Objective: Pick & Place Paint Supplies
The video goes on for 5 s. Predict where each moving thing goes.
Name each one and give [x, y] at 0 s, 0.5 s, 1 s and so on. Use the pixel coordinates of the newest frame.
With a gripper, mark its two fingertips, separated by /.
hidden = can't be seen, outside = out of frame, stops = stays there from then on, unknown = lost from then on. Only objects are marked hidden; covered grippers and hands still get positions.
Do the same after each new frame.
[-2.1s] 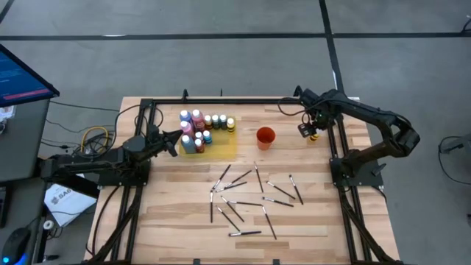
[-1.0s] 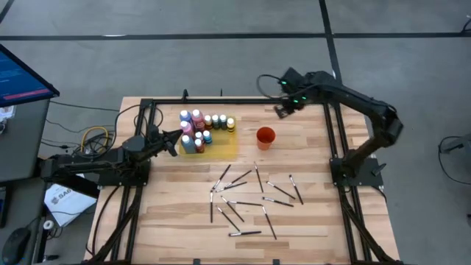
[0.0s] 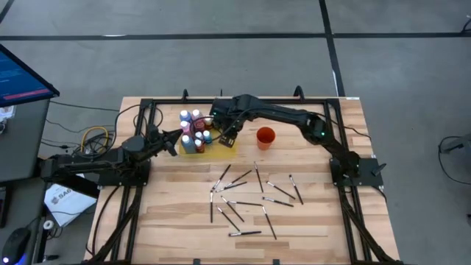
black paintbrush: [296, 189] [296, 189] [296, 189] [296, 189] [296, 189] [296, 189] [296, 189] [296, 189] [296, 187] [298, 177] hidden
robot's right gripper: [229, 134]/[231, 130] [231, 136]/[233, 132] [234, 134]/[236, 129] [232, 133]/[237, 123] [261, 138]/[268, 129] [288, 169]/[297, 163] [286, 175]/[294, 170] [286, 179]/[293, 174] [289, 176]/[289, 176] [289, 151]/[289, 151] [268, 106]/[268, 106]

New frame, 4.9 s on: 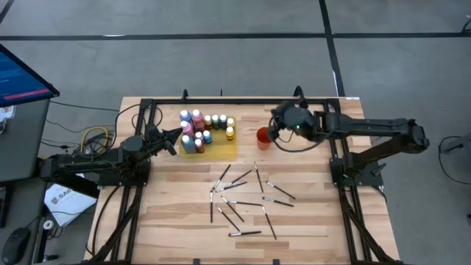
robot's right gripper: [272, 110]/[272, 110] [256, 110]/[256, 110] [261, 114]/[261, 114] [263, 117]/[263, 117] [262, 119]/[264, 116] [269, 122]/[275, 114] [271, 170]/[274, 162] [266, 183]/[269, 173] [265, 183]/[267, 174] [267, 178]/[267, 176] [266, 169]/[266, 169]

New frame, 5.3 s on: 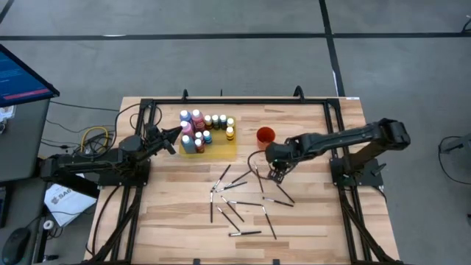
black paintbrush: [283, 191] [283, 193] [283, 197] [283, 197] [283, 197] [283, 197] [284, 185] [287, 166] [280, 150] [272, 134] [268, 128]
robot's right gripper: [274, 165]/[275, 164] [274, 180]/[279, 171] [275, 181]/[279, 173] [271, 191]/[273, 182] [267, 194]/[268, 186] [268, 190]/[268, 185] [268, 182]/[268, 182] [263, 149]/[263, 149] [262, 101]/[262, 101] [263, 109]/[263, 109] [266, 113]/[266, 113]

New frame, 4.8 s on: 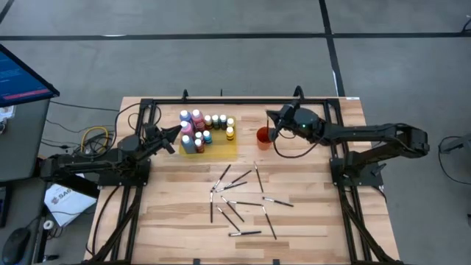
black paintbrush: [268, 125] [268, 133] [266, 138] stops
thin black paintbrush: [258, 177] [258, 177] [258, 177] [258, 177] [258, 177] [258, 177] [258, 182] [260, 193] [265, 197] stops
thin black paintbrush: [238, 179] [238, 179] [238, 179] [238, 179] [238, 179] [238, 179] [237, 177] [234, 173] stops
robot's right gripper: [266, 112]/[266, 112] [265, 116]/[268, 112] [264, 150]/[268, 141] [267, 197]/[267, 186] [262, 200]/[261, 189] [261, 198]/[260, 188] [263, 195]/[263, 193] [269, 189]/[269, 188] [275, 196]/[275, 186] [271, 201]/[272, 193] [269, 201]/[269, 193]

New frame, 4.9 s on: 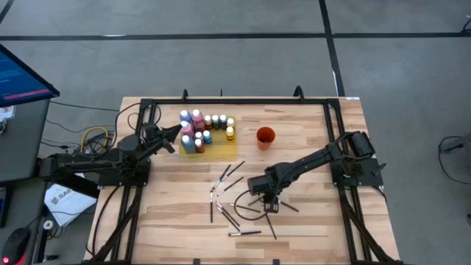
black paintbrush: [284, 204] [285, 202] [293, 208] [293, 208] [293, 208] [293, 207] [294, 207] [295, 200] [293, 166] [266, 128] [266, 125]
thin black paintbrush: [263, 197] hidden hidden [259, 167] [255, 155] stops
robot's right gripper: [268, 201]/[269, 192] [270, 195]/[270, 195] [270, 186]/[270, 186] [280, 183]/[280, 178] [278, 202]/[279, 193] [279, 199]/[280, 192] [280, 202]/[282, 196] [280, 194]/[280, 194] [268, 162]/[268, 162] [264, 101]/[264, 101] [266, 109]/[266, 109]

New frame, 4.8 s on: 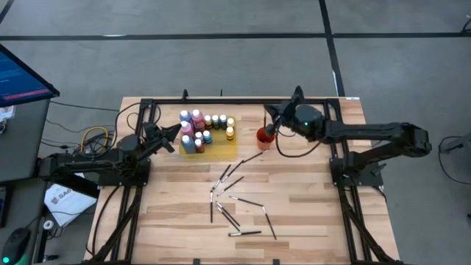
black paintbrush: [265, 121] [268, 131] hidden hidden [263, 136] [263, 136] [263, 136] [263, 135] hidden hidden hidden
orange plastic cup: [266, 138] [266, 138] [266, 138] [266, 138] [266, 138] [266, 138] [266, 138] [266, 137] [276, 144] [283, 153] [289, 158]
robot's right gripper: [264, 105]/[264, 105] [268, 114]/[268, 114] [263, 117]/[268, 112] [243, 146]/[244, 145] [240, 154]/[240, 154] [246, 160]/[246, 160] [244, 168]/[244, 168] [245, 151]/[245, 151] [251, 166]/[251, 166] [256, 170]/[256, 170] [269, 161]/[272, 152]

